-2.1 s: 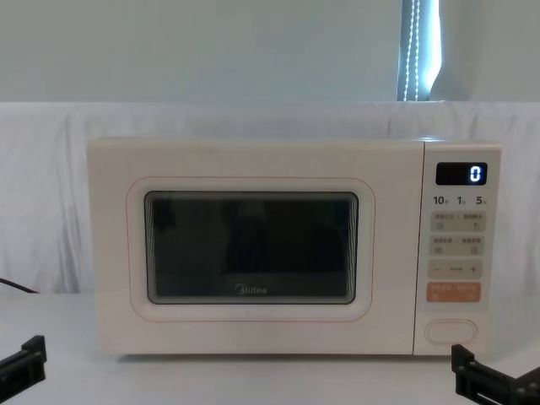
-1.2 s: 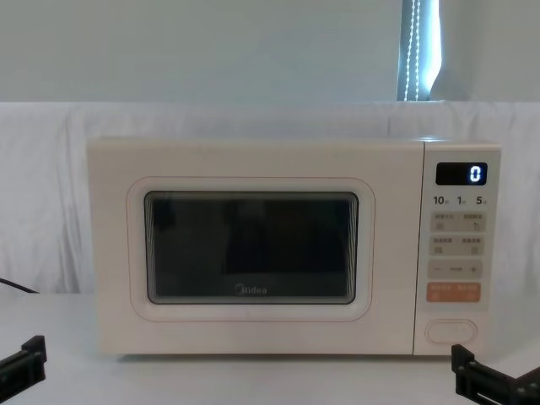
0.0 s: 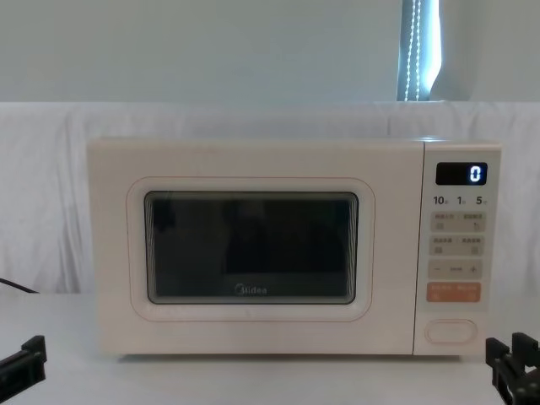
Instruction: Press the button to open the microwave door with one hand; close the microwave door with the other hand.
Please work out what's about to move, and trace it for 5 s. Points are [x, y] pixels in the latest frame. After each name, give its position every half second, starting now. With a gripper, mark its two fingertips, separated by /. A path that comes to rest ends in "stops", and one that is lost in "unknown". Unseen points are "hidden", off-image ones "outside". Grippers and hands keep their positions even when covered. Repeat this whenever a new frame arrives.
right gripper: [493, 349]/[517, 343] [505, 349]/[509, 348] [503, 348]/[507, 347] [488, 343]/[493, 342] [473, 334]/[477, 333] [462, 324]/[466, 323] [451, 326]/[455, 326] stops

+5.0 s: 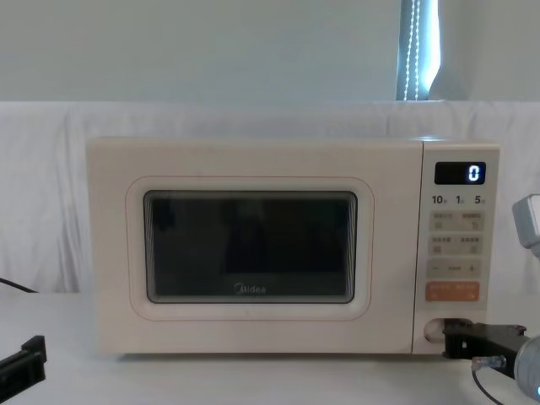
cream microwave door with window: [255, 246] [254, 251] [242, 273] [186, 280] [163, 280] stops
right gripper: [449, 327]/[453, 327] [447, 327]/[451, 327] [447, 327]/[451, 326] [455, 325]/[460, 325] [464, 329]/[469, 329] [469, 334]/[473, 333] [475, 336]/[479, 335] [470, 336]/[483, 334] [451, 337]/[496, 330] [439, 339]/[508, 329] [435, 340]/[512, 328]

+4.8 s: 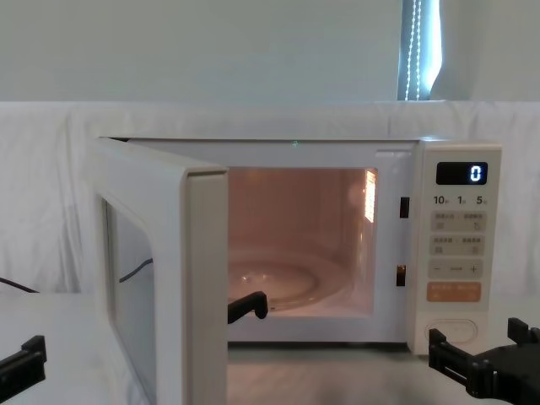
left gripper: [39, 346]/[0, 342] [39, 346]/[0, 342] [39, 346]/[0, 342] [39, 346]/[0, 342] [39, 346]/[0, 342] [33, 345]/[0, 342] [11, 346]/[0, 345] outside outside [0, 316]/[0, 316] [0, 251]/[0, 251]
right gripper: [435, 340]/[512, 328] [435, 340]/[512, 328] [456, 335]/[524, 327] [477, 331]/[535, 325] [488, 328]/[538, 324] stops

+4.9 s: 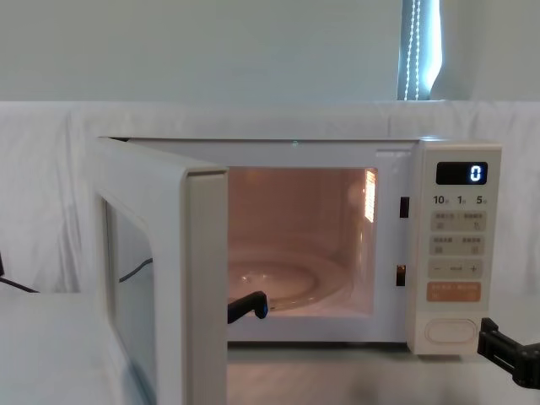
cream microwave door with window: [161, 280] [161, 280] [161, 280] [161, 280] [180, 279] [221, 277] [245, 273] [255, 268] [256, 262] [258, 256] [259, 253]
left gripper: [0, 262]/[0, 262] [2, 207]/[0, 207] [27, 190]/[23, 190] [68, 191]/[63, 191] [113, 191]/[109, 191] [160, 187]/[156, 187] [200, 183]/[196, 183] [232, 180]/[228, 180] [249, 179]/[245, 179] [266, 178]/[262, 178] [277, 177]/[273, 177]

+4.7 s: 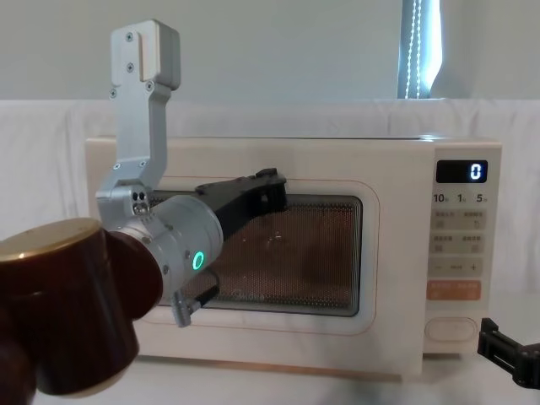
left gripper: [273, 178]/[269, 178] [280, 177]/[275, 177] [286, 175]/[282, 175] [291, 174]/[286, 174] [292, 175]/[288, 175] [293, 178]/[288, 178] [293, 175]/[289, 175] [267, 199]/[262, 199] [209, 246]/[205, 246] [140, 286]/[136, 286] [102, 319]/[94, 319]

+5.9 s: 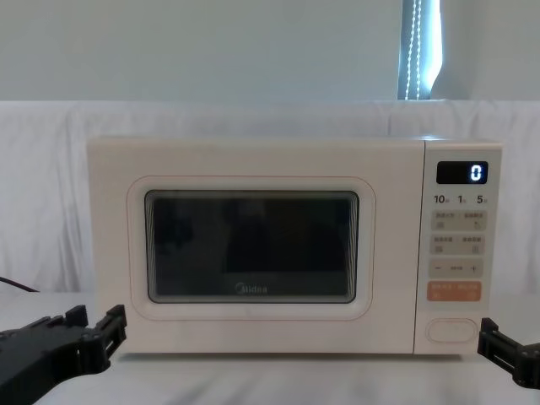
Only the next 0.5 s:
left gripper: [119, 316]/[83, 316] [135, 315]/[68, 316]

